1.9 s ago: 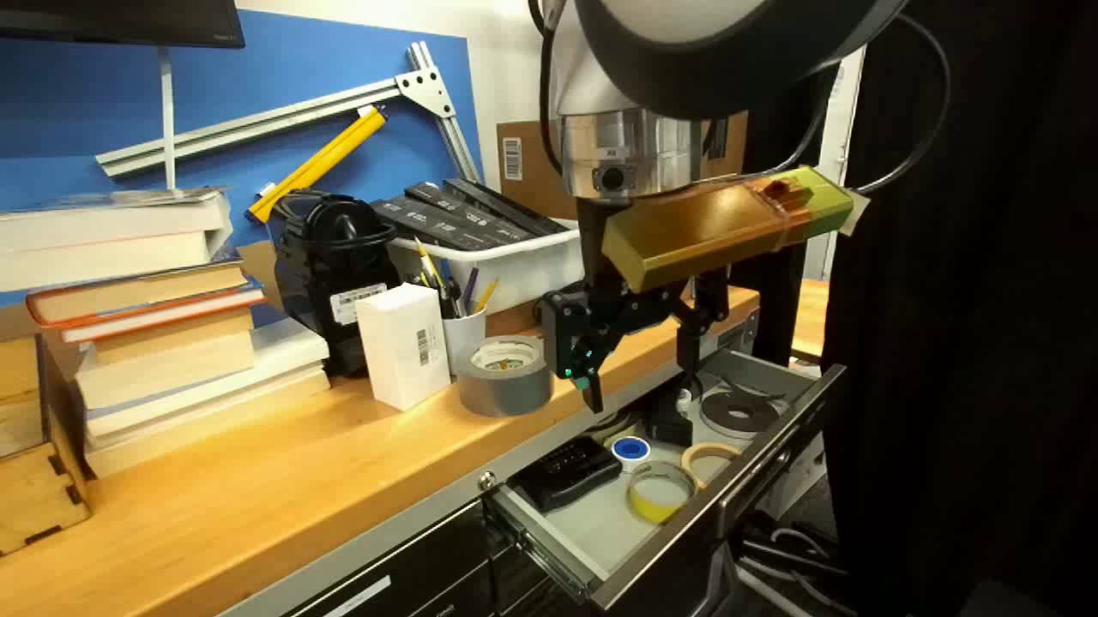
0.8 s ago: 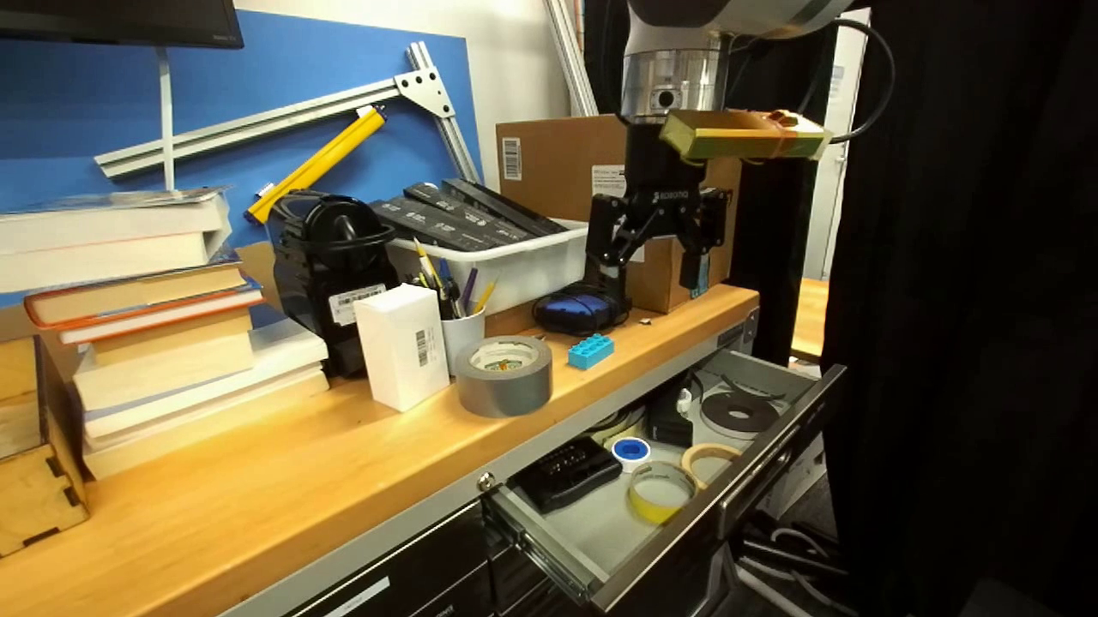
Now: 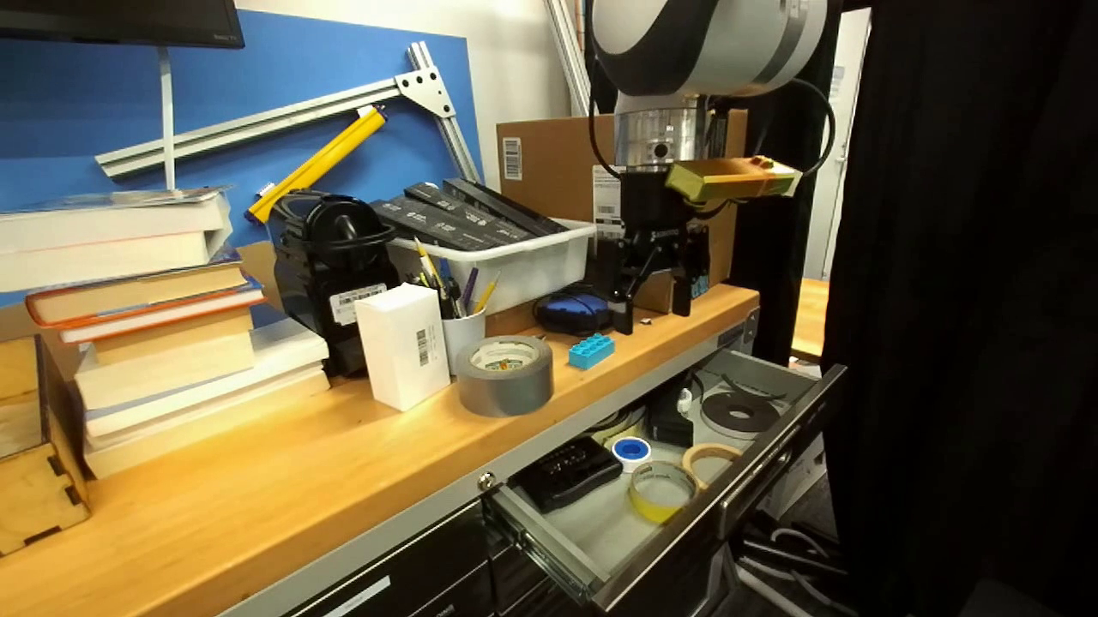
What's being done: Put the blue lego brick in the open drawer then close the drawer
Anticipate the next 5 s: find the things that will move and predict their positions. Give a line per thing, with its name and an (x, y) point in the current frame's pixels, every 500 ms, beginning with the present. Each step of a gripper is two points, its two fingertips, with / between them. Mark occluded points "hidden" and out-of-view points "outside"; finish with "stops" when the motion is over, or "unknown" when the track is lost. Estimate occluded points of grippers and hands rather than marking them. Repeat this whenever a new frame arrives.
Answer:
grey duct tape roll: (504, 375) (485, 379) (464, 389) stops
small white box with barcode: (403, 346) (395, 346) (374, 352) stops
gripper: (681, 316)/(628, 333) (632, 330)/(581, 350) (558, 343)/(506, 369) (574, 328)/(523, 352) (592, 324)/(542, 347) (604, 339)/(552, 360) (599, 353)/(569, 363) (608, 358)/(602, 360) (635, 356)/(622, 358) (610, 349)/(560, 347) (591, 343)/(528, 337)

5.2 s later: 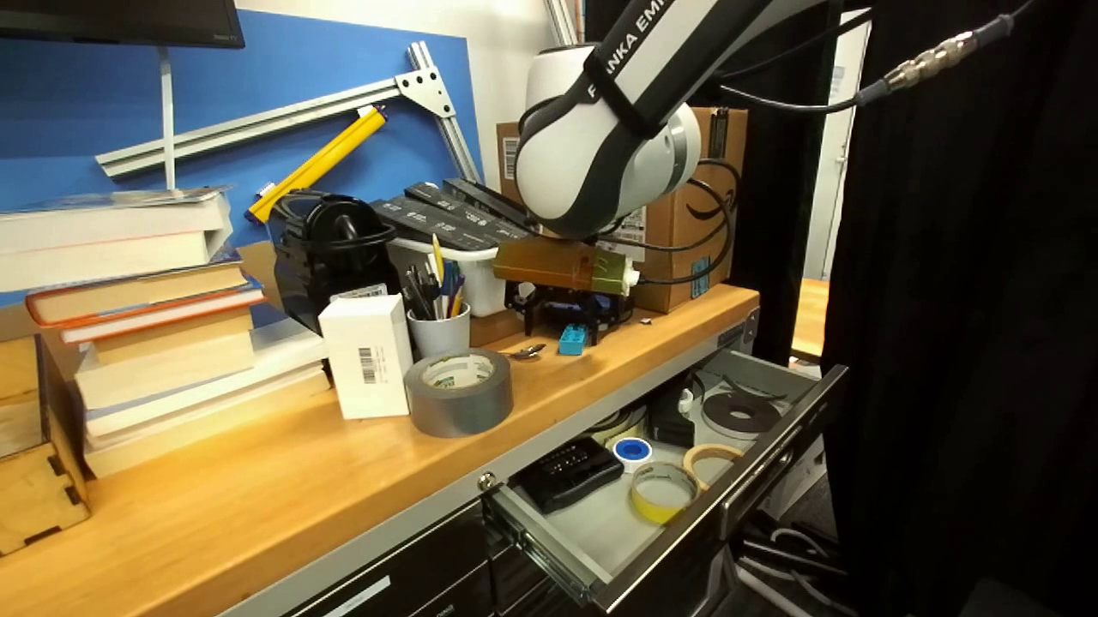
blue lego brick: (571, 341) (571, 341) (611, 368) (654, 396) (697, 425) (661, 483) (659, 487) hidden hidden hidden hidden
grey metal drawer with black front: (673, 475) (673, 475) (673, 475) (673, 475) (673, 475) (673, 475) (673, 475) (647, 464) (617, 451) (597, 442) (597, 442)
gripper: (593, 341)/(532, 333) (598, 346)/(552, 339) (596, 349)/(573, 346) (639, 365)/(613, 365) (711, 431)/(684, 438) (752, 442)/(699, 464) (827, 464)/(779, 502) (793, 501)/(740, 542) (696, 484)/(635, 510) (659, 462)/(597, 483) (628, 446)/(560, 479)

